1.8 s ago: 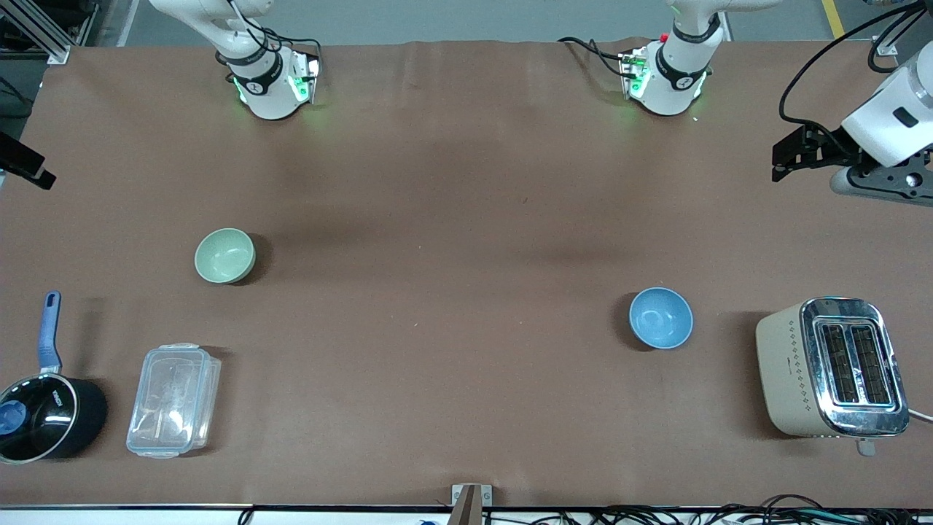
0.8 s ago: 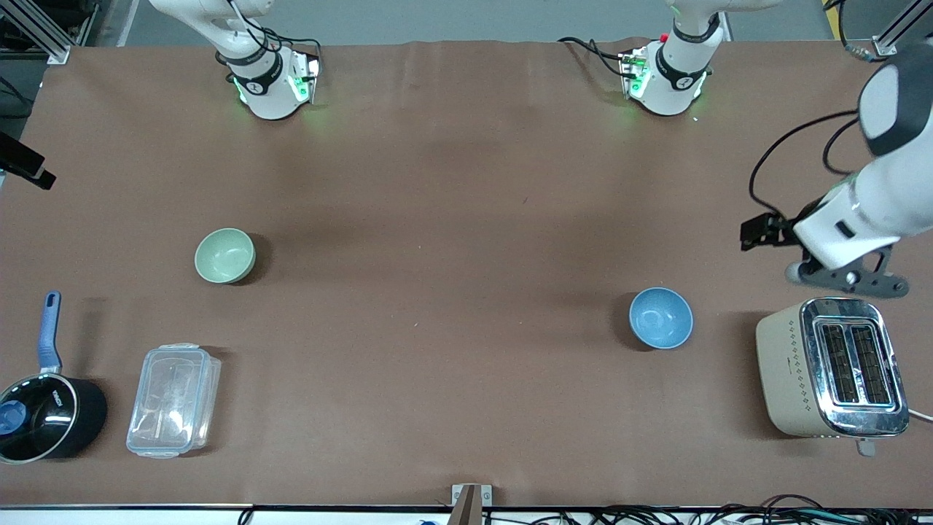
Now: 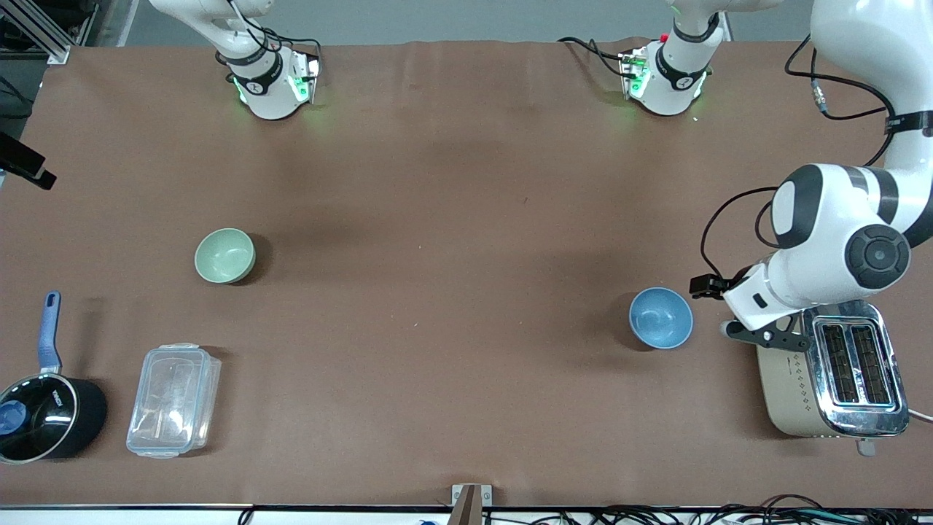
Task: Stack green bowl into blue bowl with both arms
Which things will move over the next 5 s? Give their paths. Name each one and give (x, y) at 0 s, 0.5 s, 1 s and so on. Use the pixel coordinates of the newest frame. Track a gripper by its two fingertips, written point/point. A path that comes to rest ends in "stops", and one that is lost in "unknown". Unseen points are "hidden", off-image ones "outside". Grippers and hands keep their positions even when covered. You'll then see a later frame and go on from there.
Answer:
blue bowl: (660, 318) (660, 318) (660, 318) (658, 316) (654, 316) (634, 320) (577, 308) (515, 293) (453, 275) (434, 274) (434, 274)
robot's left gripper: (696, 294)/(743, 304) (684, 304)/(727, 313) (666, 311)/(706, 319) (667, 312)/(690, 317) (679, 321)/(681, 321) (677, 335)/(679, 335) (628, 329)/(630, 330) (543, 294)/(545, 295) (479, 280)/(481, 281) (464, 277)/(466, 278) (460, 275)/(462, 275)
robot's right gripper: outside/(51, 184) outside/(50, 184) (3, 188)/(53, 206) (39, 211)/(79, 234) (53, 212)/(87, 241) (83, 214)/(116, 245) stops

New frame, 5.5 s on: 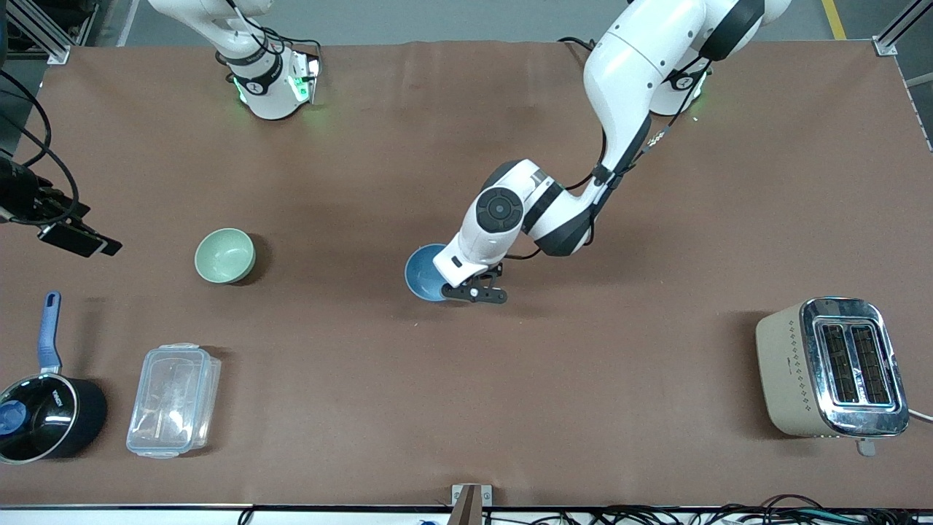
blue bowl: (434, 274) (448, 283) (461, 292) stops
green bowl: (224, 255) (224, 255) (224, 255) (224, 255) (224, 255) (227, 255) (255, 263) (304, 277) (381, 286) (450, 288) (459, 289)
robot's left gripper: (463, 276)/(464, 276) (486, 289)/(488, 289) (480, 295)/(512, 295) (636, 287)/(689, 285) (705, 242)/(764, 243) (774, 197)/(835, 197) (774, 187)/(834, 186) (767, 187)/(828, 187) (749, 190)/(808, 193) (742, 190)/(802, 193) (741, 190)/(802, 193)
robot's right gripper: (87, 214)/(117, 248) (78, 220)/(120, 245) (118, 254)/(167, 268) (143, 276)/(184, 281) (168, 266)/(205, 269) (191, 267)/(211, 268) (198, 261)/(200, 261) (230, 276)/(232, 277) (367, 277)/(369, 278) (423, 277)/(425, 278) (432, 279)/(434, 280)

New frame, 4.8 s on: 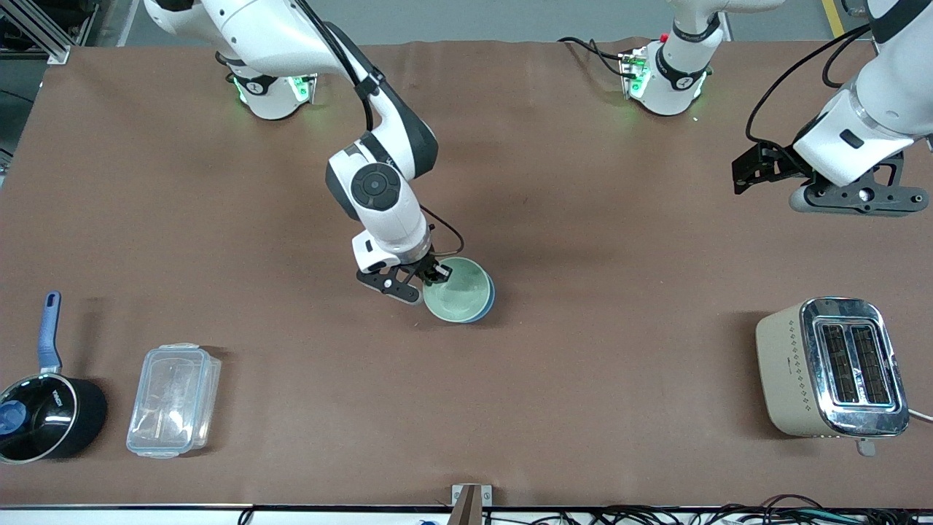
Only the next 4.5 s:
robot's left gripper: (738, 189)/(799, 193) (746, 190)/(807, 193) (755, 188)/(817, 190) stops
robot's right gripper: (428, 280)/(430, 281) (435, 280)/(437, 280) (435, 282)/(437, 283) (431, 280)/(443, 284) (400, 278)/(436, 296) (259, 271)/(301, 297) (115, 222)/(163, 247) outside/(45, 184) outside/(54, 182) unknown

